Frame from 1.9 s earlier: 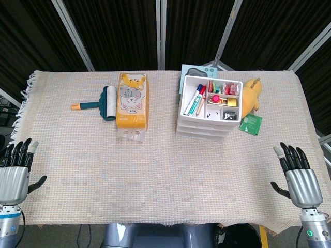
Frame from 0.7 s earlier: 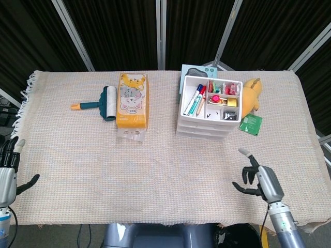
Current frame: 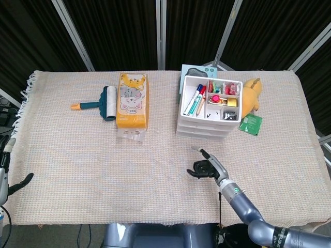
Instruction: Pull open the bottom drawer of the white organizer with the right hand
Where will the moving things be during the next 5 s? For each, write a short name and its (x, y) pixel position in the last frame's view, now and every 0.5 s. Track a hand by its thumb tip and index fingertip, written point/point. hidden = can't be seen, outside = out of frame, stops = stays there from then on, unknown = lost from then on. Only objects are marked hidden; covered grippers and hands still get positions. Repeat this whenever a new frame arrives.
left robot hand: (33, 174)/(14, 139) (34, 174)/(15, 139) (34, 175)/(16, 140) (35, 176)/(17, 140) (35, 176)/(18, 141) (37, 177)/(21, 142) (36, 177)/(20, 142) (36, 177)/(20, 142) (38, 177)/(22, 142) stops
right robot hand: (188, 171)/(192, 147) (187, 154)/(190, 142) (191, 147)/(192, 138) (195, 143)/(196, 136) (195, 141)/(196, 135) (195, 143)/(193, 138) (196, 142)/(196, 137) (197, 138)/(197, 135) (197, 138)/(197, 136) (199, 140)/(198, 137) (202, 143)/(199, 140)

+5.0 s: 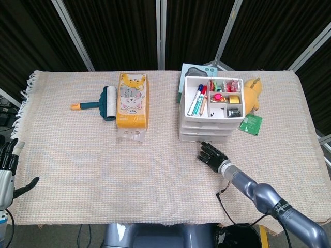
clear plastic drawer: (204, 128) (204, 130) (205, 132) (205, 133) (205, 133) (205, 133) (205, 133) (205, 133) (205, 135) (205, 141) (207, 148)
small yellow eraser: hidden hidden hidden hidden hidden hidden hidden hidden hidden (208, 143) (211, 151)
right robot hand: (202, 143)/(199, 140) (202, 147)/(200, 143) (204, 150)/(200, 146) (203, 156)/(200, 150) (212, 163)/(210, 153) (231, 161)/(232, 144) (225, 160)/(227, 142) (216, 158)/(217, 141) (214, 158)/(216, 143) (214, 160)/(218, 148) (219, 167)/(224, 157)

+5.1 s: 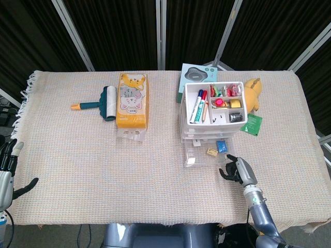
left robot hand: (37, 179)/(22, 143) (36, 179)/(21, 143) (35, 179)/(18, 144) (32, 180)/(14, 144) (29, 181)/(10, 145) (30, 180)/(11, 145) stops
right robot hand: (220, 169)/(226, 159) (220, 174)/(228, 160) (221, 177)/(225, 153) (218, 167)/(220, 147) (214, 158)/(217, 144) (213, 159)/(216, 144) (212, 161)/(216, 146) (210, 161)/(214, 148) (210, 160)/(214, 149) (211, 159)/(214, 151) (212, 157)/(215, 150)

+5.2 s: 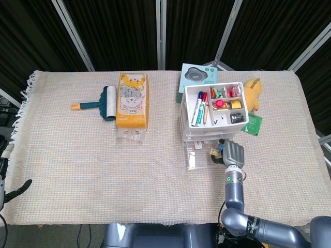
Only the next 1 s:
small yellow eraser: (216, 153) (238, 148) (268, 149)
left robot hand: (31, 180)/(13, 144) (31, 181)/(12, 145) (35, 180)/(20, 145)
right robot hand: (213, 156)/(216, 149) (234, 151)/(238, 144) (264, 152)/(269, 146)

